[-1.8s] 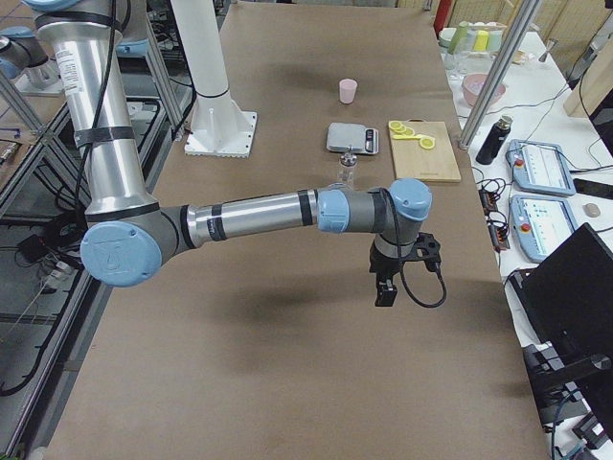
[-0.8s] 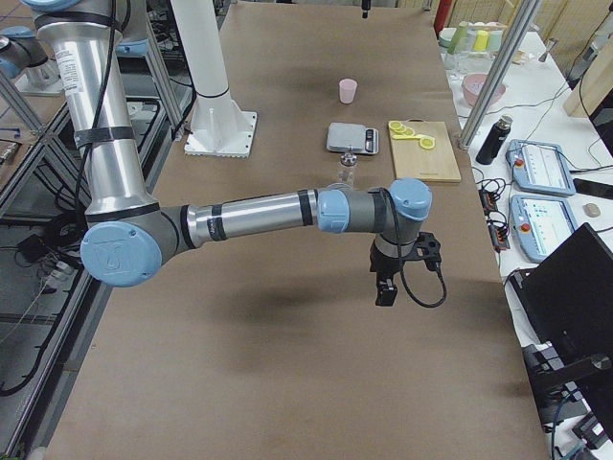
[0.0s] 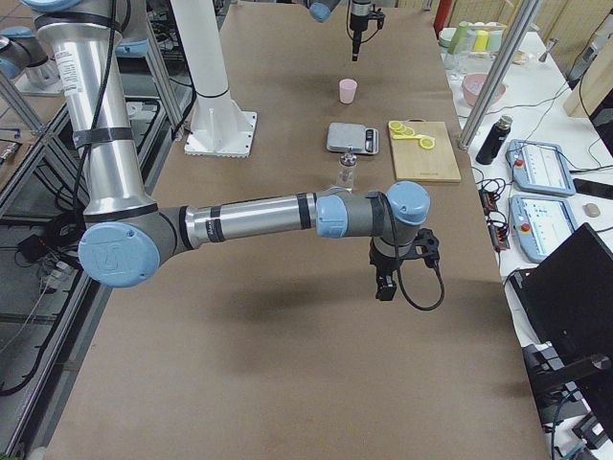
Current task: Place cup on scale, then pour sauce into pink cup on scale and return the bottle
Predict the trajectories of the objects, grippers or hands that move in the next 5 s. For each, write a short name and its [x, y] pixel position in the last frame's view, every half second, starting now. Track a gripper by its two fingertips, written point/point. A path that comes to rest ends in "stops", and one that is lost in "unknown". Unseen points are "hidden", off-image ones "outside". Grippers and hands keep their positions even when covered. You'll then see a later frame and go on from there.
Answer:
pink cup: [348, 91] [348, 91] [348, 91] [348, 91] [348, 91] [348, 91] [349, 91] [352, 90] [355, 89] [356, 95] [352, 107]
robot's left gripper: [354, 56]/[353, 65] [350, 66]/[349, 76] [350, 72]/[350, 81] [350, 79]/[350, 87] [347, 83]/[347, 91] [346, 85]/[346, 91] [345, 88]/[345, 91] [346, 88]/[346, 88] [351, 87]/[351, 87] [353, 91]/[354, 91] [349, 105]/[349, 105]

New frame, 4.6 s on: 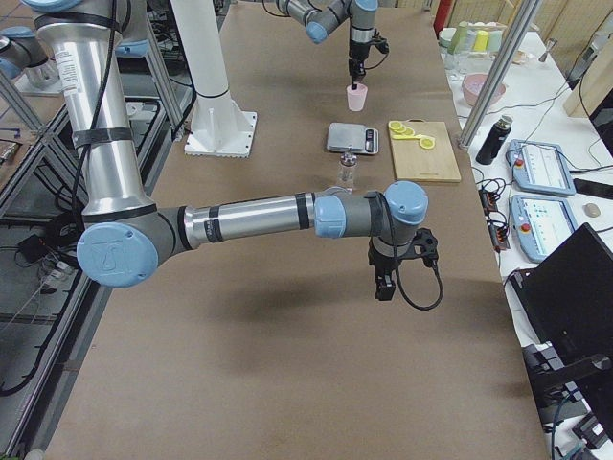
pink cup: [356, 97] [351, 110] [349, 115] [348, 119] [346, 122] [346, 124] [346, 126] hidden hidden hidden [346, 126]
robot's left gripper: [352, 94]/[352, 95] [347, 108]/[347, 108] [341, 114]/[341, 115] [341, 117]/[341, 117] [342, 119]/[342, 119] [341, 122]/[342, 123] [344, 112]/[348, 120] [351, 90]/[356, 99] [357, 74]/[361, 83] [361, 63]/[363, 72] [362, 61]/[364, 69]
robot's right gripper: [373, 265]/[379, 297] [374, 263]/[381, 294] [379, 249]/[388, 278] [376, 238]/[389, 265] [374, 223]/[389, 248] [368, 201]/[385, 224] [365, 190]/[383, 211] [360, 174]/[379, 194] [355, 168]/[376, 187] [352, 178]/[374, 194] [355, 189]/[377, 205]

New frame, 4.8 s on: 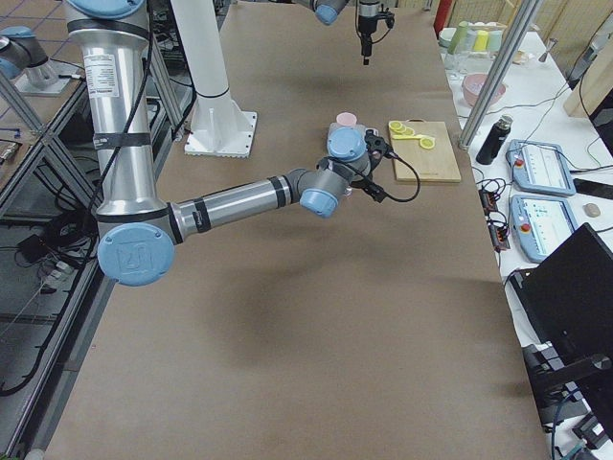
robot's right gripper: [354, 182]/[376, 199] [353, 185]/[373, 202] [346, 178]/[366, 194] [343, 175]/[362, 190] [338, 175]/[357, 189] [334, 174]/[353, 186] [327, 174]/[346, 186] [324, 174]/[342, 186] [329, 175]/[345, 189] [326, 172]/[342, 185] [327, 170]/[343, 183]

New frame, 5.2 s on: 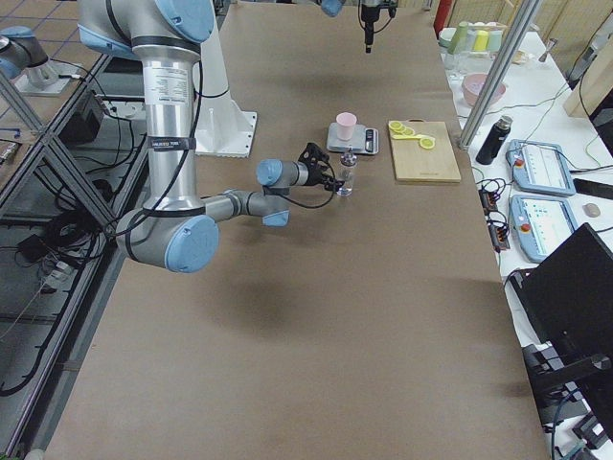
clear glass sauce bottle: [347, 174] [347, 174] [347, 174] [347, 174] [347, 174] [347, 174] [347, 174] [349, 170] [352, 166] [354, 158] [356, 148]
robot's left gripper: [365, 50]/[365, 59] [364, 50]/[365, 59] [364, 50]/[365, 59] [364, 50]/[365, 59] [364, 51]/[365, 59] [364, 51]/[365, 59] [364, 51]/[365, 59] [364, 51]/[365, 59] [364, 50]/[365, 59] [365, 47]/[365, 55] [367, 34]/[363, 43]
robot's right gripper: [328, 170]/[343, 184] [332, 171]/[347, 184] [334, 170]/[349, 184] [338, 173]/[352, 187] [341, 174]/[355, 188] [343, 175]/[356, 188] [346, 172]/[358, 183] [349, 171]/[360, 181] [352, 165]/[362, 175] [357, 161]/[369, 169] [358, 155]/[371, 158]

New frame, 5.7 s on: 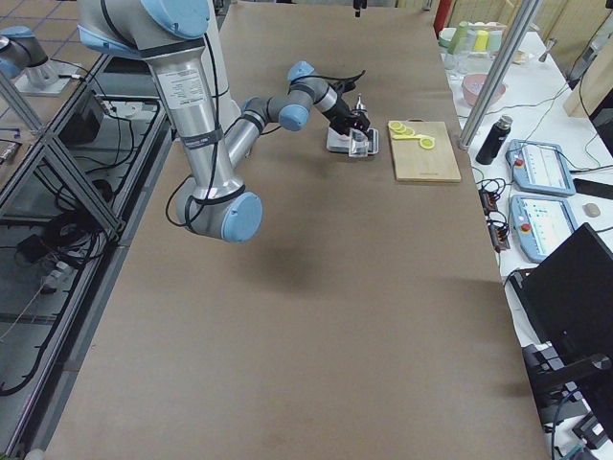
robot's left gripper: [361, 16]/[355, 23] [357, 10]/[350, 17] stops

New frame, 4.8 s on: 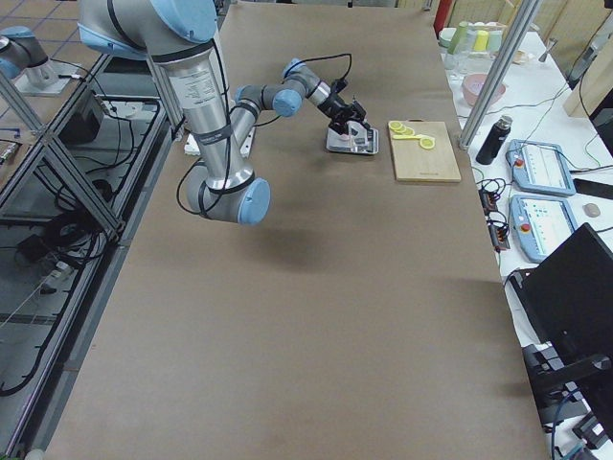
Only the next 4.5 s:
clear glass sauce bottle: [357, 131] [358, 133] [360, 135] [360, 142] [360, 153] [359, 164] [354, 169] [350, 172] stops
robot's right gripper: [358, 139]/[369, 131] [359, 138]/[371, 136] [362, 139]/[372, 143] [361, 142]/[369, 152] [362, 161]/[369, 172] [360, 164]/[368, 176] [357, 167]/[364, 179] [351, 170]/[359, 181] stops

